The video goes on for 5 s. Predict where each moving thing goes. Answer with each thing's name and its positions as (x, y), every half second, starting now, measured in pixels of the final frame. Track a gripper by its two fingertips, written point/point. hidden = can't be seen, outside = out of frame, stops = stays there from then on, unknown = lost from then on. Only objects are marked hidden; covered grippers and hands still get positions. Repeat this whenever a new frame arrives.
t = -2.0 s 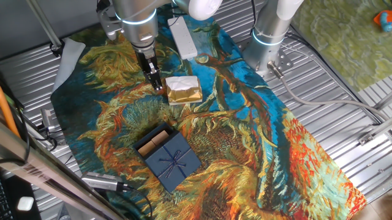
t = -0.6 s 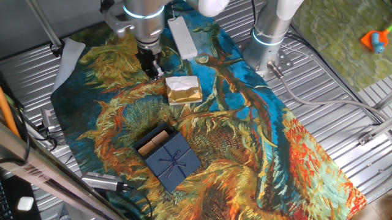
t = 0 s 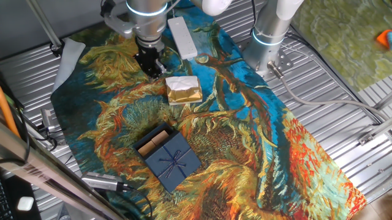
orange toy shovel with green handle: (385, 38) (380, 18) (377, 1) (369, 17) (362, 33) hidden hidden (370, 4) (355, 21) (373, 38) (386, 38)
small blue toy: (390, 41) (389, 19) (388, 1) (374, 20) (359, 39) hidden hidden (376, 5) (352, 28) (372, 42) hidden
gripper: (152, 80)/(152, 80) (150, 82)/(150, 82) (145, 84)/(145, 84) (137, 88)/(137, 88) (131, 89)/(131, 89) (123, 86)/(123, 86) (122, 88)/(122, 88) (125, 94)/(125, 94) (126, 98)/(126, 98) (129, 102)/(129, 102) (131, 104)/(131, 104)

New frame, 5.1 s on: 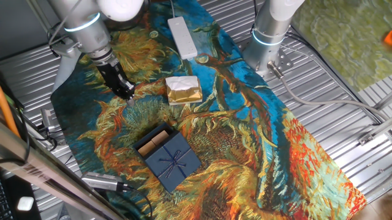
orange toy shovel with green handle: (388, 38) (388, 20) (380, 4) (369, 8) (357, 13) (350, 18) (357, 27) (366, 33) (377, 40) (382, 39) (386, 33)
small blue toy: hidden hidden (386, 6) (372, 11) (358, 17) (347, 23) (353, 34) (363, 40) (377, 46) (386, 43) (390, 40)
gripper: (131, 104)/(131, 104) (133, 106)/(133, 106) (135, 107)/(135, 107) (136, 107)/(136, 107) (136, 108)/(136, 108) (138, 111)/(138, 111) (140, 113)/(140, 113) stops

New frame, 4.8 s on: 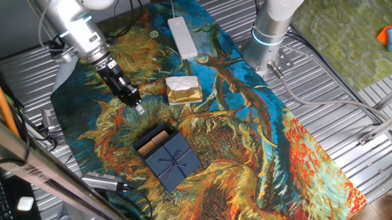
orange toy shovel with green handle: (385, 36) (388, 29) (384, 21) (381, 13) (377, 4) (368, 3) (360, 5) (354, 11) (350, 19) (359, 29) (371, 36)
small blue toy: (390, 40) hidden hidden hidden (377, 2) (367, 4) (359, 7) (352, 15) (346, 25) (355, 35) (370, 41)
gripper: (142, 112)/(142, 112) (145, 114)/(142, 114) (149, 122)/(146, 122) (155, 131)/(152, 130) (154, 132)/(151, 131) (154, 131)/(151, 130) stops

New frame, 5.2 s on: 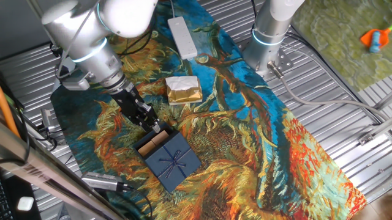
orange toy shovel with green handle: (375, 38) (381, 38) (385, 32) (384, 24) (380, 18) (372, 20) (366, 24) (377, 27) (382, 27) (378, 23) (372, 23)
small blue toy: (375, 42) (385, 41) (390, 34) (390, 28) (380, 21) (370, 24) (363, 29) (378, 31) (386, 30) (380, 25) (372, 27)

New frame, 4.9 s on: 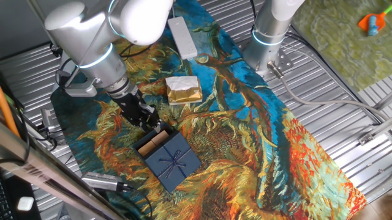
orange toy shovel with green handle: (372, 23) (370, 27) (371, 17) (364, 15) (371, 21) (379, 27) (382, 31) (377, 30) (372, 29) (374, 23) (375, 19)
small blue toy: (372, 26) (368, 30) (371, 21) (361, 18) (371, 24) (382, 30) (386, 34) (377, 33) (371, 33) (373, 27) (375, 22)

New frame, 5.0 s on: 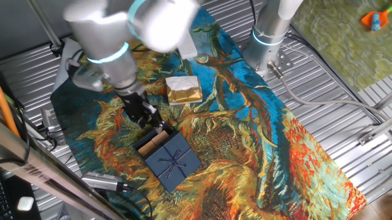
orange toy shovel with green handle: (375, 19) (372, 30) (381, 34) (378, 23) (375, 12) (366, 15) (364, 22) (370, 29) (379, 30) (383, 26) (382, 20)
small blue toy: (375, 22) (372, 33) (386, 36) (381, 25) (377, 14) (364, 18) (362, 25) (369, 32) (381, 32) (387, 29) (384, 23)
gripper: (159, 130)/(144, 127) (158, 130)/(146, 128) (158, 130)/(146, 129) (159, 131)/(146, 129) (159, 130)/(146, 128) (158, 130)/(146, 128) (158, 130)/(146, 129) (159, 129)/(146, 129) (165, 128)/(152, 129) (170, 134)/(157, 134) (173, 141)/(161, 141)

